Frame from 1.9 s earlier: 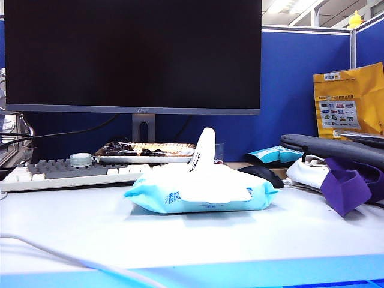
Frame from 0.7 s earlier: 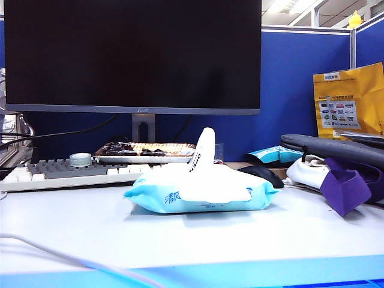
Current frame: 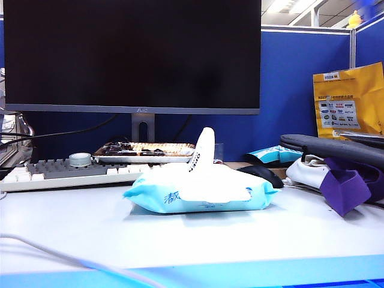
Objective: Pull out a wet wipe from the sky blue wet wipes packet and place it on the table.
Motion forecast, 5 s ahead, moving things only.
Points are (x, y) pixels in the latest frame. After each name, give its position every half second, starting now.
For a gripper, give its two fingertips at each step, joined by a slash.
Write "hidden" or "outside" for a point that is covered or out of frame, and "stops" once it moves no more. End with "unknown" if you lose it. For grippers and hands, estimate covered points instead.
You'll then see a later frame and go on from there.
white wet wipe: (203, 157) (203, 157) (203, 157) (203, 157) (203, 157) (201, 145) (200, 124) (228, 101) (285, 101) (295, 130) (302, 154)
robot's right gripper: outside (204, 53)/(206, 55) (199, 106)/(214, 110) (189, 117)/(216, 126) (197, 134)/(207, 137) (198, 129)/(200, 129) (193, 80)/(195, 81) (223, 38)/(225, 38) (271, 29)/(273, 29) (284, 56)/(286, 55) (290, 95)/(292, 94)

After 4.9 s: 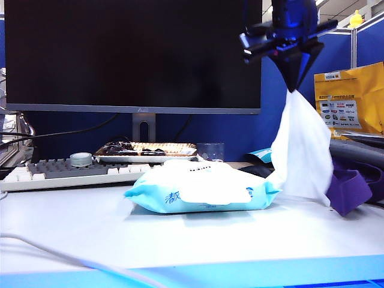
white wet wipe: (301, 154) (305, 161) (290, 171) (284, 175) stops
robot's right gripper: (290, 93)/(291, 92) (294, 107)/(296, 106) (285, 110)/(308, 100) (289, 67)/(290, 66) outside outside outside outside outside outside outside

